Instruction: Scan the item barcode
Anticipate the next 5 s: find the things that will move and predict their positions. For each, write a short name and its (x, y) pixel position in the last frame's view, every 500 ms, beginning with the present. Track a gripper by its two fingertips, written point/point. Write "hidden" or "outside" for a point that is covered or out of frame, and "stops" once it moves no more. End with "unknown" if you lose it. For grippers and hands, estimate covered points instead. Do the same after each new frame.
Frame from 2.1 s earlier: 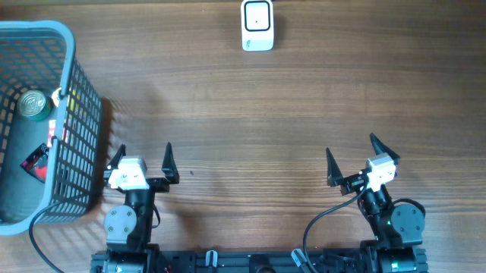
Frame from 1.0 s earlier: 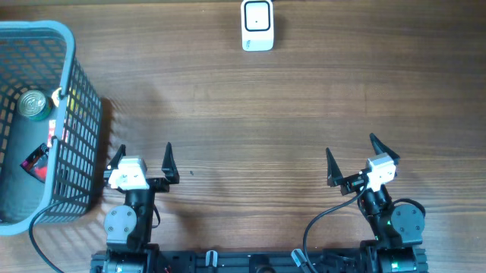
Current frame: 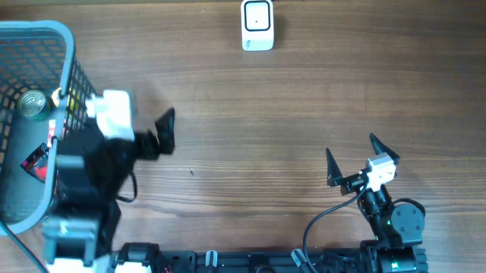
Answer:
yellow bottle: (63, 99) hidden (63, 99) (63, 99) (63, 99) hidden hidden hidden (6, 53) (81, 58) (205, 102)
robot's left gripper: (122, 105)/(169, 108) (78, 70)/(132, 63) outside (13, 128)/(26, 89) (43, 107)/(68, 79) (58, 115)/(79, 92) (63, 107)/(74, 95) (50, 98)/(63, 85) outside (120, 30)/(135, 19) (219, 91)/(239, 92)

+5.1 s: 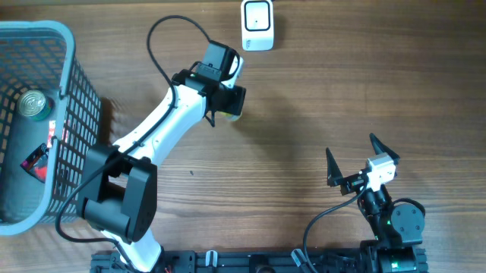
yellow bottle: (230, 111) (217, 121) stops
red and white tissue pack: (56, 133) (56, 133) (56, 133) (56, 133) (57, 133) (59, 133) (60, 133) (52, 124) (58, 105) (144, 75) (259, 113)
robot's left gripper: (222, 96)/(241, 101) (215, 109)/(233, 123) (211, 103)/(240, 123) outside (25, 128)/(53, 98) (46, 129)/(82, 114) (55, 140)/(88, 125) (64, 134)/(78, 127) (10, 104)/(30, 92) (151, 41)/(174, 44) (254, 109)/(274, 115)

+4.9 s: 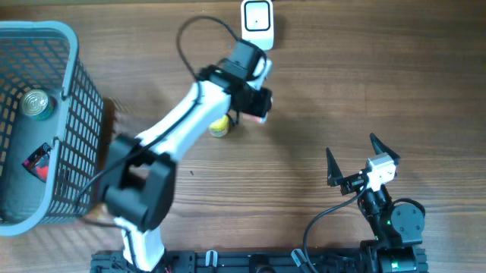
green tin can: (38, 105) (38, 105) (38, 105) (38, 105) (38, 105) (38, 105) (30, 101) (20, 97) (11, 93) (32, 51) (150, 21)
robot's left gripper: (254, 101)/(269, 106) (232, 74)/(270, 86) outside/(58, 42) (11, 118)/(37, 83) (22, 117)/(46, 87) (26, 122)/(47, 94) (28, 119)/(42, 100) (30, 122)/(44, 103) outside/(14, 81) outside/(9, 36) (154, 21)/(181, 10)

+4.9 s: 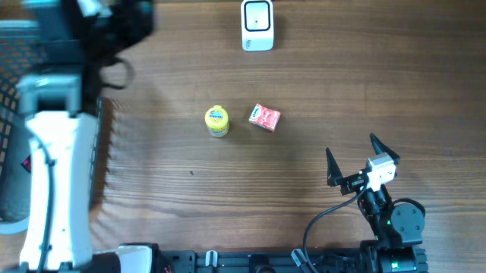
green tin can: (140, 11) (191, 64) (194, 89) stops
black and red packet: (41, 163) (41, 163) (41, 163) (41, 163) (41, 163) (41, 163) (41, 163) hidden hidden hidden (21, 143)
robot's left gripper: (126, 17)/(151, 3) (179, 61)/(203, 53) (185, 92)/(207, 85) (177, 95)/(209, 87) outside/(17, 37) (9, 161)/(35, 123) (33, 181)/(52, 145) (25, 192)/(44, 156) (37, 187)/(52, 161) (46, 177)/(51, 168) (24, 160)/(28, 152)

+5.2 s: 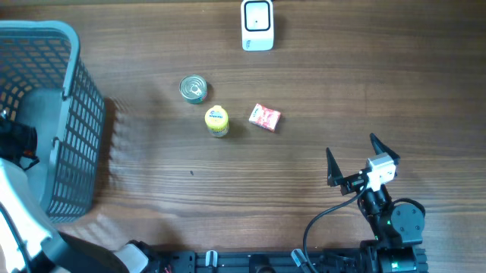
yellow bottle: (217, 121) (217, 121) (217, 121) (205, 131) (197, 136) stops
black and red packet: (21, 143) (49, 83) (106, 35) (254, 48) (354, 50) (379, 34) (384, 31) (384, 31) hidden (384, 31) (384, 31)
robot's left gripper: (11, 142)/(15, 134) (8, 78)/(10, 73) (112, 51)/(114, 49) (153, 27)/(155, 29) (156, 16)/(160, 16) (173, 19)/(182, 19) (166, 64)/(201, 53) (160, 79)/(196, 69) (159, 85)/(196, 75) (158, 90)/(195, 80) (158, 90)/(195, 80)
robot's right gripper: (328, 149)/(369, 135) (328, 149)/(369, 135) (328, 149)/(369, 135) (328, 149)/(369, 135) (328, 149)/(369, 135) (328, 149)/(369, 135) (329, 148)/(369, 135) (334, 128)/(375, 117) (315, 50)/(350, 48) (374, 28)/(391, 57) (386, 4)/(388, 39)

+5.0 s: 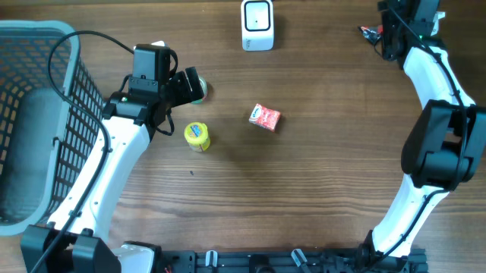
black and red packet: (384, 31) (384, 31) (388, 33) (396, 30) (396, 30) hidden hidden (369, 33) (352, 42) (321, 58) (290, 75)
robot's left gripper: (158, 90)/(195, 80) (157, 91)/(194, 81) (156, 94)/(194, 85) (156, 96)/(194, 86) (156, 96)/(194, 86) (156, 98)/(193, 88) stops
robot's right gripper: (386, 4)/(388, 39) outside/(378, 30) (363, 26)/(370, 56) (325, 39)/(341, 66) (367, 29)/(389, 53) (384, 32)/(408, 53) (385, 43)/(390, 46) (370, 50)/(375, 53) (321, 66)/(327, 69) (331, 84)/(338, 86) (284, 92)/(288, 97)

